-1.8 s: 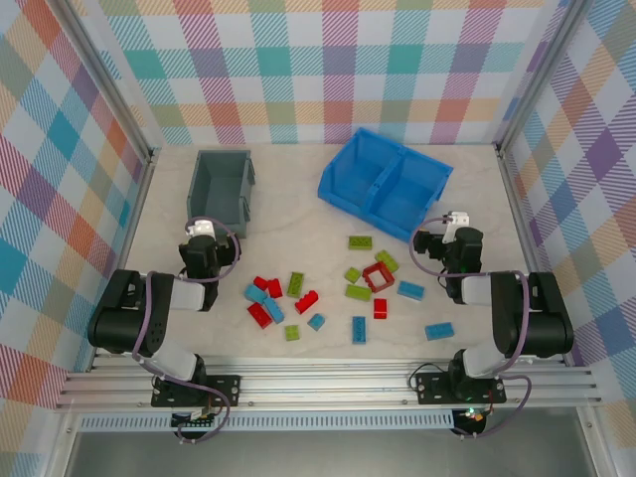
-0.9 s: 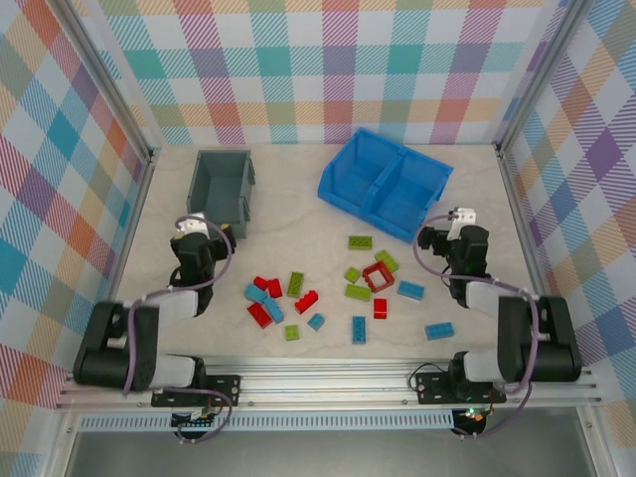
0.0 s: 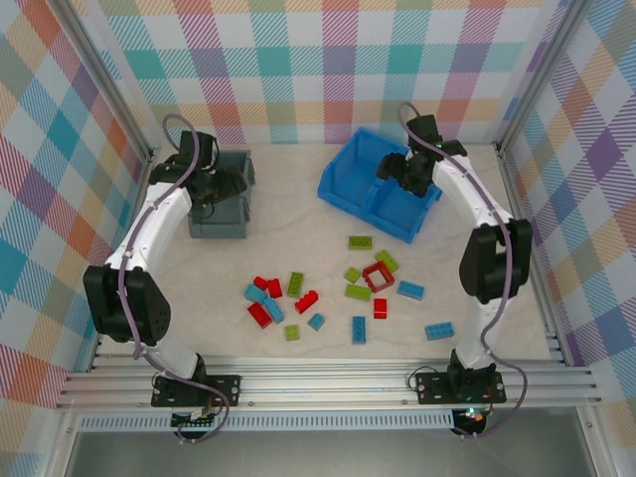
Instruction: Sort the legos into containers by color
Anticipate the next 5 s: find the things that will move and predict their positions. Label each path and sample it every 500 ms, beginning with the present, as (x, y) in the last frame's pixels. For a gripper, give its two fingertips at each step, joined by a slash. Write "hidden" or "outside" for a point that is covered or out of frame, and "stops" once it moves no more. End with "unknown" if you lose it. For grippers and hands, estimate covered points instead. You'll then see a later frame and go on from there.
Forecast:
gray bin: (221, 194) (221, 194) (228, 195) (249, 195) (278, 195) (279, 194) (279, 194) (273, 194) stops
blue two-compartment bin: (385, 185) (385, 185) (375, 187) (367, 187) (360, 187) (364, 185) (364, 183) (356, 186) stops
robot's left gripper: (208, 197)/(237, 185) (208, 194)/(226, 184) (230, 199)/(236, 195) (267, 201)/(273, 199) (290, 202)/(297, 201) (267, 179)/(277, 176) (266, 199)/(277, 196) (257, 208)/(271, 204) (241, 224)/(257, 218) (232, 298)/(249, 287) (237, 299)/(259, 291)
robot's right gripper: (382, 176)/(406, 187) (373, 178)/(389, 185) (373, 185)/(381, 187) (356, 188)/(363, 188) (355, 186)/(362, 186) (359, 185)/(366, 185) (358, 181)/(366, 181) (342, 184)/(359, 185) (363, 159)/(387, 161) (350, 261)/(375, 258) (335, 298)/(359, 291)

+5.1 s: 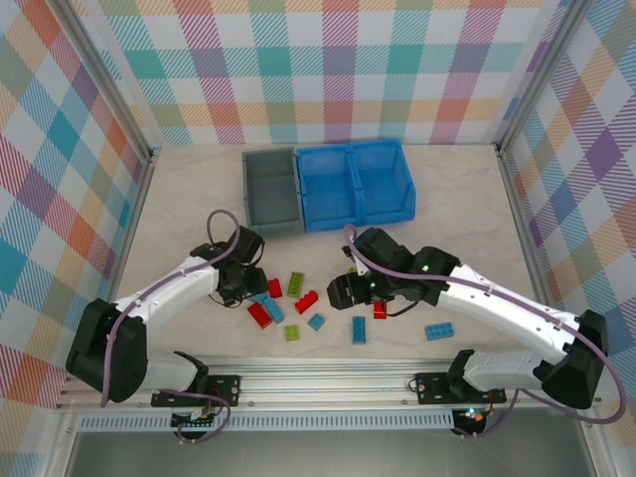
blue rectangular brick: (256, 294) (256, 294) (255, 293) (255, 293) (256, 293) (264, 260) (273, 219) (282, 204) (288, 206) stops
robot's left gripper: (240, 297)/(261, 289) (241, 302)/(261, 291) (240, 295)/(261, 283) (241, 302)/(263, 288) (246, 300)/(260, 286) (239, 290)/(247, 281) (260, 206)/(271, 200) (263, 205)/(279, 200) (255, 195)/(276, 187) (309, 260)/(333, 262) (311, 291)/(334, 294)
robot's right gripper: (333, 297)/(357, 290) (332, 295)/(356, 288) (319, 298)/(342, 290) (315, 299)/(337, 290) (315, 299)/(337, 290) (312, 299)/(333, 290) (308, 255)/(330, 246) (306, 243)/(329, 232) (351, 244)/(379, 239) (380, 266)/(394, 265) (383, 276)/(394, 275)

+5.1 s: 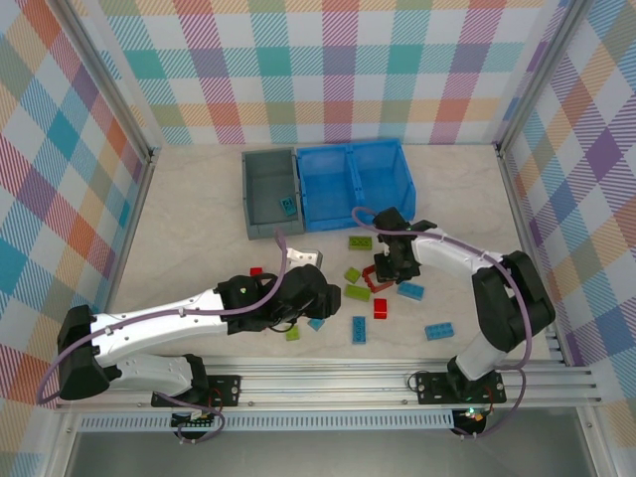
red window frame brick: (378, 276) (378, 272) (384, 224) (380, 186) (372, 181) stops
green rectangular brick: hidden hidden hidden hidden hidden (295, 284) (295, 284) (295, 284) (295, 284) (296, 285) (318, 247)
robot's left gripper: (311, 291)/(335, 294) (316, 289)/(339, 292) (323, 273)/(347, 275) (342, 250)/(368, 253) (347, 235)/(374, 237) (375, 207)/(404, 211) (339, 224)/(367, 227) (282, 251)/(309, 251) (289, 268)/(310, 271) (288, 280)/(305, 282) (311, 255)/(322, 256)
robot's right gripper: (384, 277)/(393, 276) (386, 279)/(390, 279) (393, 226)/(396, 226) (386, 195)/(389, 195) (378, 181)/(380, 181) (371, 178)/(378, 178) (376, 158)/(388, 158) (362, 244)/(385, 242) (357, 297)/(379, 293) (354, 298)/(377, 295) (357, 282)/(380, 277)

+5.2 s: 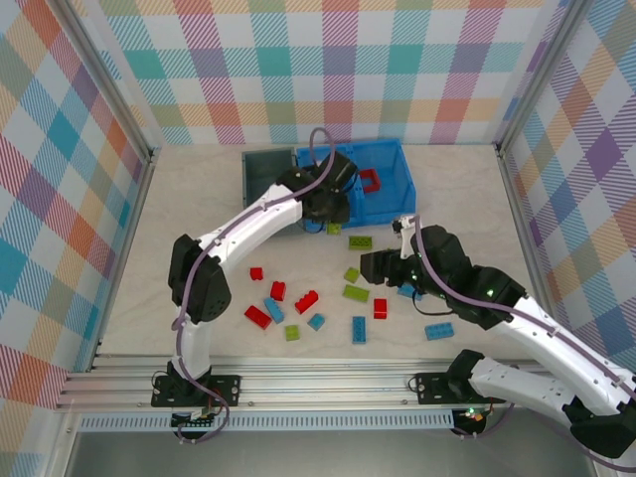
green rectangular brick: (333, 222) (328, 207) (317, 208) stops
short red brick: (380, 308) (380, 308) (380, 308) (380, 308) (380, 308) hidden hidden (379, 208) hidden (379, 208) (379, 208)
robot's left gripper: (329, 215)/(340, 215) (321, 201)/(333, 200) (323, 197)/(345, 194) (303, 287)/(329, 289) (293, 297)/(317, 298) (321, 266)/(349, 267) (344, 241)/(373, 241) (318, 246)/(348, 246) (258, 299)/(281, 294) (262, 306)/(279, 301) (264, 308)/(277, 304)
robot's right gripper: (362, 258)/(386, 254) (358, 244)/(383, 240) (370, 273)/(396, 272) (370, 318)/(394, 317) (374, 311)/(387, 312) (385, 237)/(395, 239) (374, 196)/(384, 198) (372, 189)/(389, 192) (344, 286)/(362, 280) (347, 309)/(365, 303) (344, 308)/(361, 302)

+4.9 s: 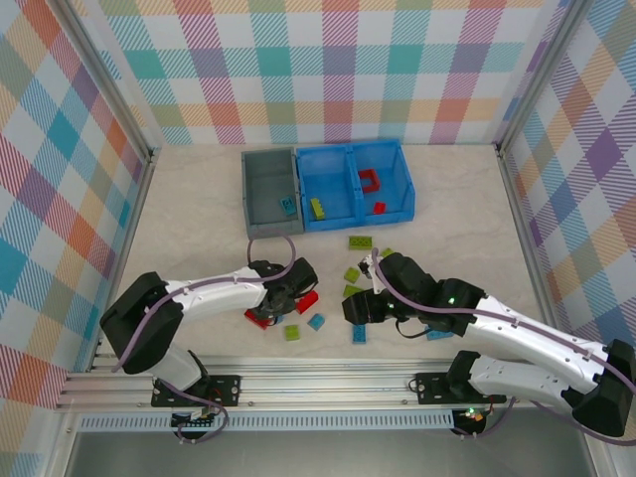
blue rectangular brick: (273, 311) hidden hidden hidden (276, 205) (278, 212) hidden hidden (278, 212) stops
robot's left gripper: (263, 309)/(277, 304) (270, 307)/(279, 305) (273, 273)/(280, 271) (265, 204)/(272, 202) (267, 201)/(275, 200) (262, 192)/(280, 188) (283, 247)/(311, 247) (278, 279)/(305, 280) (278, 279)/(306, 280) (272, 265)/(301, 264) (287, 238)/(319, 239)
robot's right gripper: (344, 308)/(361, 302) (344, 308)/(362, 301) (341, 292)/(358, 285) (316, 256)/(336, 248) (311, 253)/(331, 245) (338, 246)/(362, 243) (346, 253)/(380, 251) (344, 244)/(375, 242) (349, 246)/(369, 244) (332, 223)/(353, 220) (325, 214)/(346, 211)

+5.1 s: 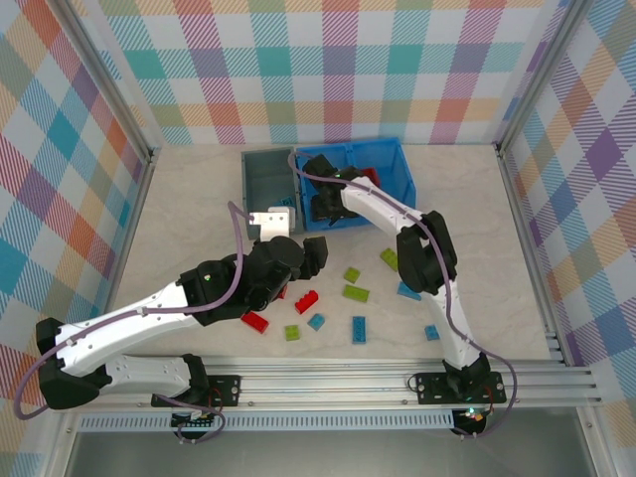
small blue square brick: (316, 321) (316, 321) (316, 321) hidden hidden hidden hidden hidden hidden (262, 214) (262, 214)
robot's left gripper: (287, 238)/(319, 239) (283, 242)/(313, 242) (310, 291)/(335, 294) (301, 327)/(328, 320) (311, 333)/(330, 319) (313, 326)/(323, 319) (298, 259)/(308, 252) (267, 213)/(277, 210) (263, 213)/(277, 211) (257, 201)/(277, 196) (244, 265)/(272, 262)
robot's right gripper: (323, 214)/(346, 211) (322, 200)/(347, 199) (363, 241)/(388, 240) (380, 301)/(402, 300) (381, 310)/(401, 305) (381, 311)/(400, 306) (366, 289)/(383, 284) (315, 272)/(336, 261) (310, 261)/(332, 252) (317, 261)/(342, 255) (301, 297)/(325, 303)

